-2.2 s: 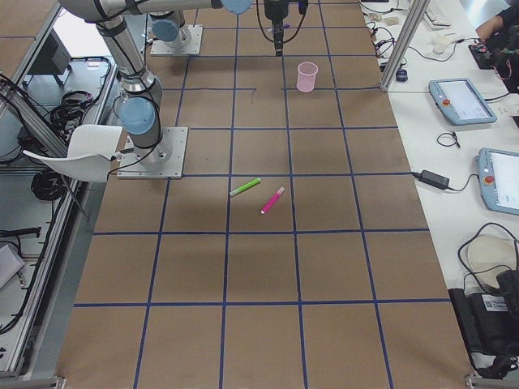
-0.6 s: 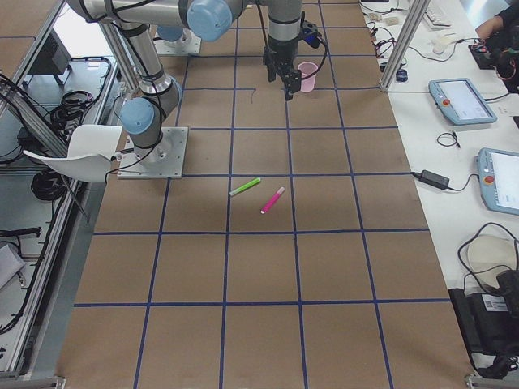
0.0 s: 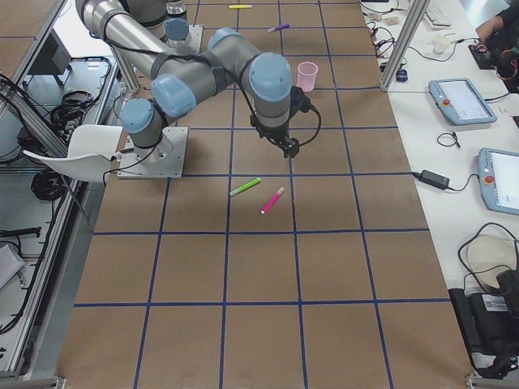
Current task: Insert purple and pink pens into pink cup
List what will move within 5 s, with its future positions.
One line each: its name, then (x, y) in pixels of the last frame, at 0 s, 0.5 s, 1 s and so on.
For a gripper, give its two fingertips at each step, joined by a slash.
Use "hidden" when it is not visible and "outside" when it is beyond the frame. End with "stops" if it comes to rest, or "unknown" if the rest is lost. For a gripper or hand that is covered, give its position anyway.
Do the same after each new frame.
pink pen: (272, 200) hidden hidden hidden (272, 200) (272, 200) (272, 200) (273, 198) (274, 195) (280, 154) (286, 111)
robot's left gripper: outside (283, 2)/(290, 9) (282, 13)/(289, 19) (279, 20)/(289, 26) (280, 23)/(289, 29) (281, 26)/(287, 29) (282, 26)/(287, 30) (284, 28)/(287, 30) (286, 27)/(287, 29) stops
robot's right gripper: (265, 136)/(287, 155) (267, 172)/(289, 185) (267, 190)/(288, 201) (261, 198)/(280, 208) (260, 198)/(275, 206) (264, 202)/(274, 207) (265, 204)/(272, 208) (266, 204)/(271, 206) (273, 194)/(277, 196) (284, 154)/(288, 156) (290, 105)/(293, 107)

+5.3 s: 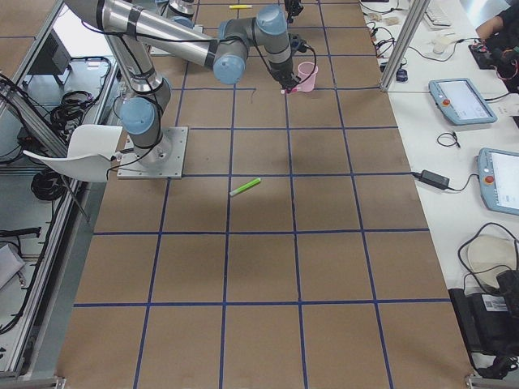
pink pen: (289, 90) (295, 76) (301, 62) (301, 60) (303, 64) (308, 70) stops
purple pen: hidden hidden hidden hidden hidden hidden hidden (300, 27) (304, 35) (309, 46) (310, 50)
robot's left gripper: (288, 23)/(290, 24) (289, 21)/(291, 22) (289, 21)/(291, 22) (289, 21)/(291, 22) (289, 21)/(291, 22) (290, 20)/(291, 21) (293, 19)/(294, 20) (305, 22)/(307, 24) (315, 32)/(316, 34) (320, 42)/(319, 44) (324, 43)/(324, 45)
robot's right gripper: (286, 88)/(289, 90) (281, 69)/(285, 70) (295, 58)/(299, 59) (296, 58)/(299, 59) (297, 59)/(300, 60) (294, 57)/(307, 61) (298, 45)/(314, 54) (280, 43)/(287, 57) (273, 44)/(277, 59) stops

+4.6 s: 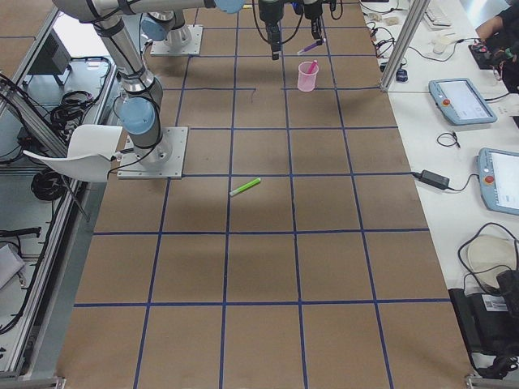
purple pen: (310, 47) (310, 51) (310, 55) (311, 57) (312, 59) (311, 61) (310, 69) (308, 77) stops
robot's left gripper: (320, 43)/(320, 45) (324, 43)/(324, 46) (323, 49)/(322, 51) (321, 52)/(320, 55) (321, 53)/(321, 55) (320, 56)/(320, 59) (320, 55)/(319, 58) (321, 48)/(318, 59) (314, 34)/(311, 48) (298, 5)/(298, 15) outside

